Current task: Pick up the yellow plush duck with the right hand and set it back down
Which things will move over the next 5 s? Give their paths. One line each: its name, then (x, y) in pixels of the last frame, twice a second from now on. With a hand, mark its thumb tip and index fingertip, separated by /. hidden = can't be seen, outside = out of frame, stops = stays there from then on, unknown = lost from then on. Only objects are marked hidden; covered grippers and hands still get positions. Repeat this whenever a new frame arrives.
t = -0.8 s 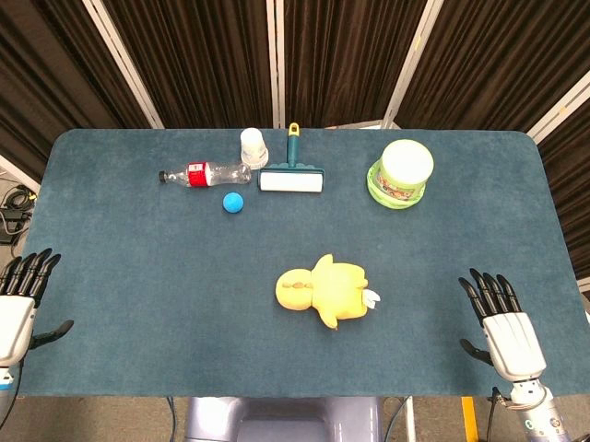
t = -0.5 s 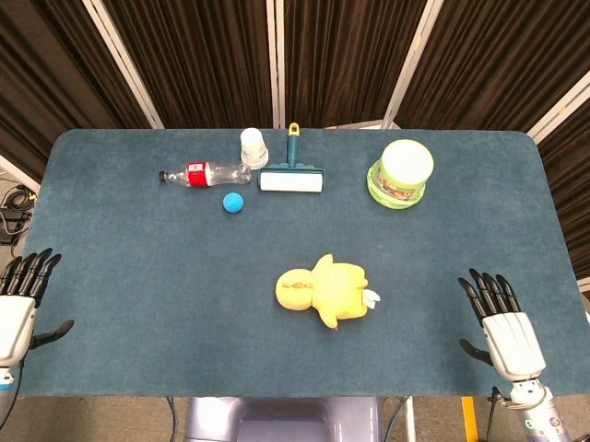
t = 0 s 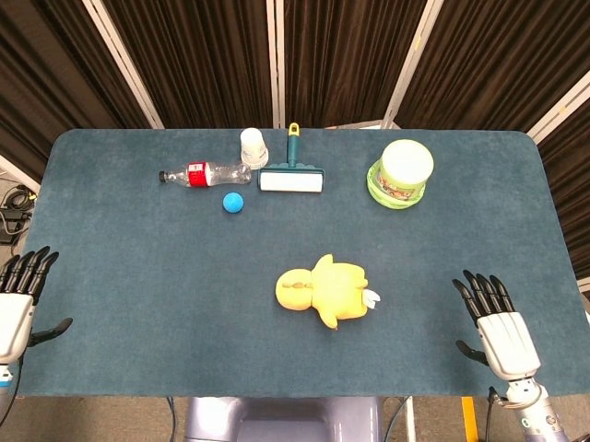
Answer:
left robot hand: (72, 320)/(58, 252) (71, 317)/(56, 250) (69, 314)/(54, 248) (67, 313)/(51, 246) stops
right robot hand: (457, 342)/(454, 281) (427, 321)/(411, 275) (386, 310)/(362, 273) (345, 310)/(321, 275) (332, 307)/(313, 272) (338, 303)/(321, 265) (346, 301)/(330, 263) (324, 309)/(306, 272) (308, 311)/(289, 275) (332, 299)/(316, 261) (336, 304)/(320, 266)

